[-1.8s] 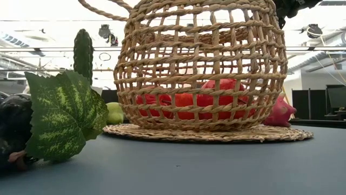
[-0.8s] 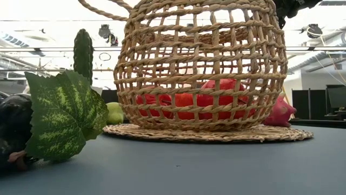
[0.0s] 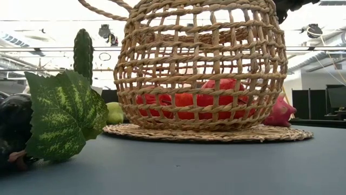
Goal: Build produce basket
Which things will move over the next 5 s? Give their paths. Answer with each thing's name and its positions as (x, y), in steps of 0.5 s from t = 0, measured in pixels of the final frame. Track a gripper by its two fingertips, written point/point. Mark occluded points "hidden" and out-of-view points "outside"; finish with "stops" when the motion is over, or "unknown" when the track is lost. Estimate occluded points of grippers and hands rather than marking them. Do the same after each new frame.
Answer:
green pear: hidden (195, 23) (193, 44) (191, 71) (195, 99) (199, 98) stops
red pomegranate: (224, 101) (224, 101) (224, 101) (226, 101) (237, 100) stops
robot's left gripper: outside outside (206, 20)/(206, 20) (202, 28)/(203, 26) (203, 27)/(204, 25) outside outside (122, 39)/(123, 39) (118, 74)/(118, 75) (121, 73)/(121, 76) (125, 82)/(118, 91)
robot's right gripper: (253, 12)/(253, 12) (250, 10)/(250, 10) (249, 6)/(249, 6) (249, 6)/(249, 6) (249, 6)/(249, 6) (250, 8)/(250, 8) outside outside outside outside (223, 8)/(223, 8)

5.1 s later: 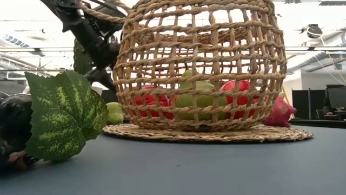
robot's left gripper: (128, 82)/(120, 91) (125, 91)/(111, 100) (126, 108)/(105, 118) (129, 110)/(108, 121) (126, 112)/(111, 120) (131, 112)/(112, 122) (124, 116)/(109, 123) (127, 117)/(112, 125) (124, 120)/(110, 127) (119, 122)/(106, 128) (122, 118)/(109, 125)
robot's right gripper: (223, 5)/(223, 5) outside outside outside outside stops

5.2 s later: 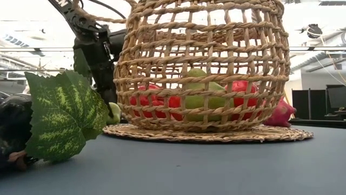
light green ridged fruit: (110, 114) (110, 114) (102, 114) hidden hidden hidden hidden hidden hidden hidden hidden
robot's left gripper: (126, 109)/(116, 116) (127, 116)/(111, 126) (111, 122)/(97, 127) (114, 112)/(101, 116) (100, 107)/(90, 110) (98, 107)/(93, 110) (90, 105)/(95, 109) (73, 113)/(89, 122) (79, 109)/(100, 115) (77, 120)/(98, 123) (82, 122)/(101, 124)

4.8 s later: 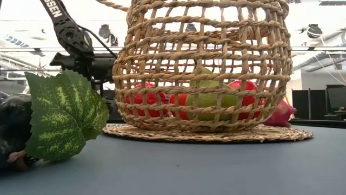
light green ridged fruit: hidden hidden hidden (106, 106) (110, 58) (114, 11) hidden hidden hidden hidden hidden
robot's left gripper: (80, 123)/(100, 125) (85, 122)/(101, 124) (92, 121)/(102, 123) (104, 113)/(114, 114) (111, 71)/(120, 70) (123, 19)/(128, 13) outside outside outside outside outside

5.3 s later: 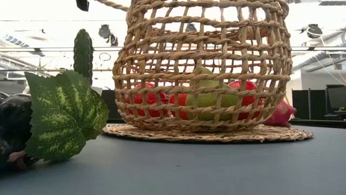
green pear: (210, 97) (210, 97) (207, 97) (209, 97) (209, 97) (209, 97) (209, 97) (209, 97) (205, 97) stops
robot's right gripper: (225, 3)/(225, 3) outside outside outside outside outside outside outside outside (248, 4)/(248, 4) (249, 4)/(249, 4)

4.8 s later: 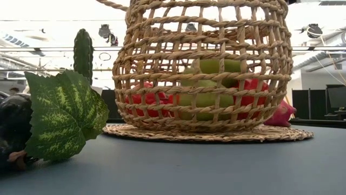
light green ridged fruit: (217, 71) (217, 72) (217, 72) (218, 80) (212, 91) (210, 96) stops
robot's left gripper: outside outside (211, 13)/outside (208, 62)/(213, 50) (207, 44)/(214, 35) outside outside outside outside stops
robot's right gripper: (249, 4)/(249, 4) (249, 4)/(249, 4) (249, 4)/(249, 4) (249, 4)/(249, 4) (249, 6)/(249, 6) (249, 7)/(249, 7) (251, 10)/(251, 10) (264, 45)/(266, 43) (269, 67)/(271, 67) (274, 76)/(277, 77) (280, 86)/(285, 88)

